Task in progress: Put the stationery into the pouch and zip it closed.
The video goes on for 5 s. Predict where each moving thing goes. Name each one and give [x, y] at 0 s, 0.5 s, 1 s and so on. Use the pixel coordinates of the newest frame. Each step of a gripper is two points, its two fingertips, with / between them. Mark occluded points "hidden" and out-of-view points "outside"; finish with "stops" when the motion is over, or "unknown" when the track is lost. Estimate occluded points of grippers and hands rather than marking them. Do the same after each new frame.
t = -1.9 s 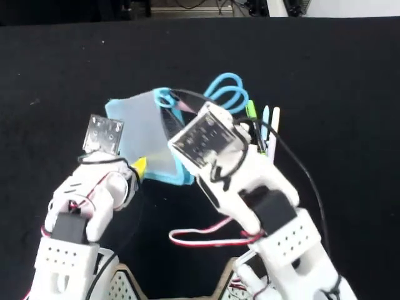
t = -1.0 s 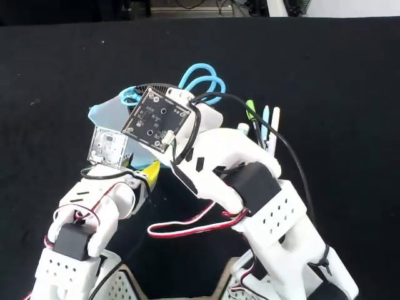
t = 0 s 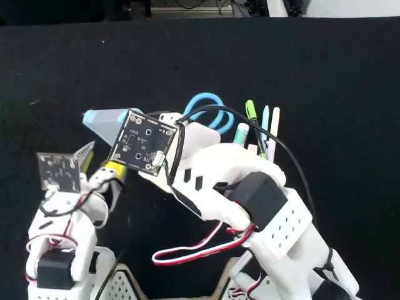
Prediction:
blue mesh zipper pouch: [129, 136] [116, 146] [119, 152] [123, 158] [136, 154] [164, 137] [165, 145] [162, 157] [160, 166] stops
left gripper: [95, 141]/[127, 150] [53, 131]/[86, 127] [64, 129]/[98, 129] [75, 128]/[109, 131] [96, 134]/[128, 140] [131, 152]/[159, 159] [129, 151]/[156, 158] [93, 147]/[122, 154] [76, 139]/[109, 149] [96, 138]/[128, 154] [108, 139]/[138, 156]
right gripper: [128, 126]/[135, 116] [116, 154]/[123, 146] [131, 147]/[138, 137] [145, 139]/[152, 128] [155, 123]/[162, 110] [156, 94]/[164, 78] [150, 100]/[159, 88] [148, 126]/[154, 114] [149, 148]/[155, 137] [150, 153]/[156, 142] [151, 154]/[157, 143]

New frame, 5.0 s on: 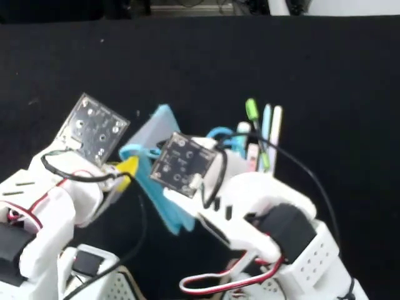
blue mesh zipper pouch: [160, 169] [162, 167] [160, 167] [158, 165] [157, 164] [157, 164] [158, 164] [151, 157] [147, 151] [145, 143] [142, 133]
left gripper: [108, 139]/[138, 156] [116, 134]/[140, 148] [124, 139]/[141, 148] [119, 138]/[130, 143] [115, 138]/[121, 140] [116, 138]/[122, 141] [117, 139]/[123, 142] [106, 135]/[113, 137] [102, 134]/[108, 137] [101, 133]/[107, 136] [98, 129]/[105, 131]
right gripper: [151, 154]/[157, 143] [154, 159]/[161, 149] [156, 160]/[162, 150] [164, 172]/[173, 156] [169, 184]/[181, 164] [165, 195]/[174, 179] [161, 206]/[168, 194] [177, 201]/[184, 189] [187, 178]/[194, 166] [188, 155]/[196, 143] [190, 138]/[199, 126]

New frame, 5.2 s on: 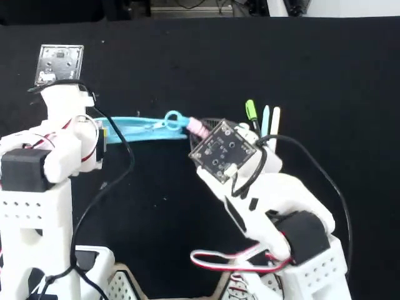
pink eraser: hidden hidden hidden hidden hidden [251, 161] [251, 161] [251, 161] [250, 161] [247, 166] [244, 197]
right gripper: [191, 131]/[200, 119] [205, 123]/[213, 113] [219, 123]/[228, 114] [224, 131]/[239, 120] [220, 144]/[247, 129] [244, 143]/[269, 135] [249, 146]/[271, 141] [242, 152]/[264, 151] [241, 157]/[260, 157] [239, 160]/[254, 159] [236, 193]/[250, 189]

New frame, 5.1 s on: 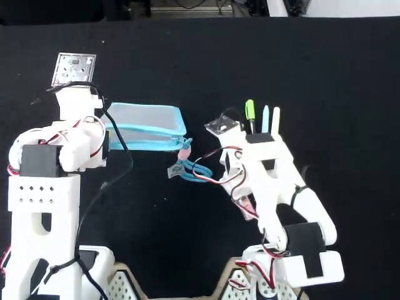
pink eraser: [244, 204] [247, 196] [242, 186] [203, 165] [164, 144] [148, 135] [146, 135] [145, 134] [146, 129] [148, 123] [149, 120]
left gripper: [103, 129]/[109, 131] [103, 129]/[109, 131] [103, 129]/[109, 131] [104, 130]/[110, 131] [104, 130]/[110, 132] [106, 132]/[112, 134] [108, 134]/[114, 136] [110, 136]/[116, 138] stops
right gripper: [236, 199]/[249, 194] [238, 191]/[252, 185] [233, 180]/[246, 174] [194, 161]/[206, 153] [154, 142]/[167, 132] [137, 135]/[149, 122] [134, 135]/[147, 121] [137, 136]/[153, 121] [168, 138]/[188, 132] [200, 141]/[223, 142] [220, 140]/[244, 146]

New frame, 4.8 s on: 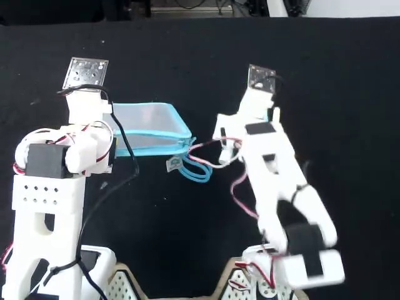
green and white glue stick: [231, 143] [231, 143] [231, 147] [236, 182] [242, 205] [240, 206] hidden [173, 156] [151, 151] [159, 146] [149, 147]
right gripper: [218, 142]/[244, 148] [222, 137]/[243, 144] [224, 142]/[239, 143] [226, 179]/[241, 172] [233, 201]/[247, 194] [231, 202]/[244, 195] [201, 168]/[216, 157] [158, 158]/[176, 141] [139, 154]/[153, 139] [148, 148]/[162, 134] [137, 150]/[150, 136]

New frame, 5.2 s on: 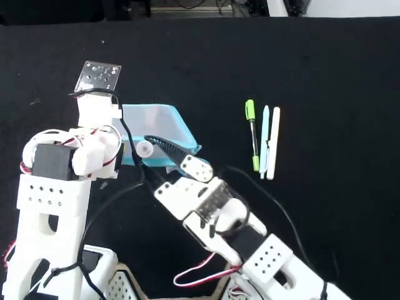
green and white glue stick: [144, 147] [150, 133] [151, 130] stops
green-capped pen: [253, 136] [253, 136] [253, 136] [253, 136] [253, 136] [253, 136] [254, 136] [254, 135] [249, 143] [244, 165] [242, 186]
right gripper: [133, 151]/[145, 137] [132, 150]/[147, 131] [195, 126]/[217, 110] [233, 124]/[259, 115] [239, 120]/[264, 115] [241, 115]/[261, 111] [244, 112]/[259, 111] [248, 111]/[257, 111] [239, 115]/[248, 114] [230, 134]/[240, 131] [229, 156]/[239, 152]

